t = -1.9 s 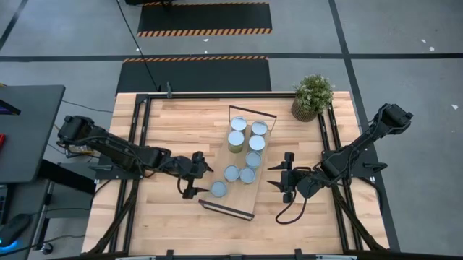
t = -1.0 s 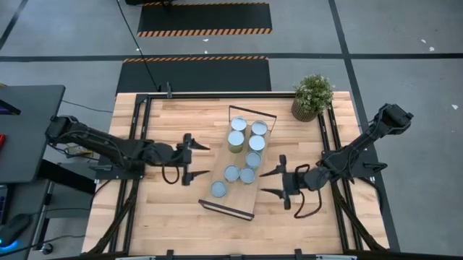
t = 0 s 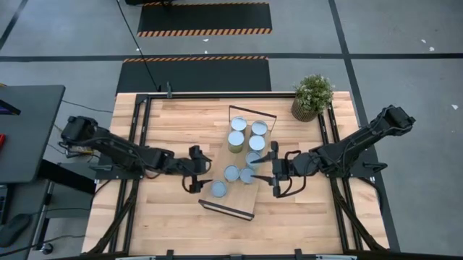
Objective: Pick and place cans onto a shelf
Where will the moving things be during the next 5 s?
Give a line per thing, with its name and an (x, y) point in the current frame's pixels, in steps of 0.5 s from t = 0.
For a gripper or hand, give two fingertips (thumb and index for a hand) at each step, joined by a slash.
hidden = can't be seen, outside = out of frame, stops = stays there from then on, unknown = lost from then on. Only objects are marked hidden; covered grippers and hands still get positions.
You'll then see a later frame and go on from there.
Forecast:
silver-lidded can: (218, 189) (222, 192) (225, 194) (226, 195) stops
robot's left gripper: (212, 161)/(213, 180) (214, 168)/(213, 186) (218, 171)/(217, 190) (214, 166)/(213, 186) (211, 165)/(211, 185) (211, 166)/(210, 186) (217, 171)/(216, 190) (224, 174)/(222, 194) (224, 173)/(222, 193) (222, 172)/(220, 192) (226, 166)/(223, 183)

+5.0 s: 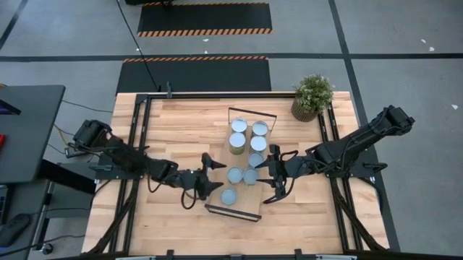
robot's left gripper: (226, 166)/(223, 183) (228, 157)/(228, 172) (230, 163)/(230, 174) (233, 176)/(231, 185) (237, 181)/(236, 188) (238, 175)/(238, 184) (239, 172)/(234, 190) (231, 166)/(226, 186) (217, 168)/(216, 186) (208, 175)/(222, 181) (214, 185)/(230, 187)
robot's right gripper: (256, 180)/(255, 168) (254, 178)/(253, 166) (252, 173)/(252, 162) (251, 173)/(252, 161) (251, 173)/(252, 161) (250, 172)/(251, 160) (251, 172)/(251, 161) (251, 172)/(251, 161) (253, 173)/(253, 162) (262, 173)/(261, 161) (264, 172)/(262, 161)

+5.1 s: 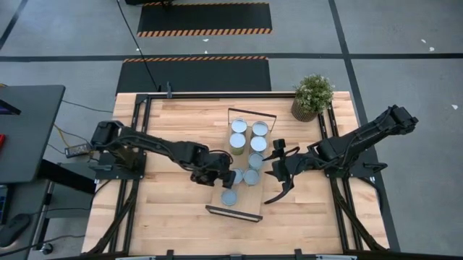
silver-lidded can: (229, 197) (229, 197) (229, 197) (248, 202) stops
robot's left gripper: (214, 185)/(231, 187) (219, 192)/(236, 193) (222, 194)/(238, 195) (228, 199)/(244, 199) (233, 190)/(247, 195) (215, 164)/(228, 178) (210, 139)/(222, 157) (195, 130)/(207, 147) (199, 126)/(208, 144) (193, 126)/(200, 143) (182, 127)/(189, 143)
robot's right gripper: (265, 172)/(263, 161) (265, 172)/(263, 161) (265, 172)/(263, 161) (265, 172)/(263, 161) (265, 172)/(263, 161) (266, 172)/(263, 161) (268, 163)/(267, 152) (279, 151)/(280, 140) (281, 151)/(281, 141) (288, 140)/(289, 131) (290, 142)/(292, 134)

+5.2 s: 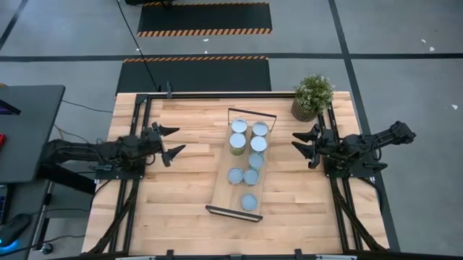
human hand: outside outside outside outside outside outside outside outside (0, 221)/(9, 215) (1, 225)/(15, 215) (1, 228)/(16, 221)

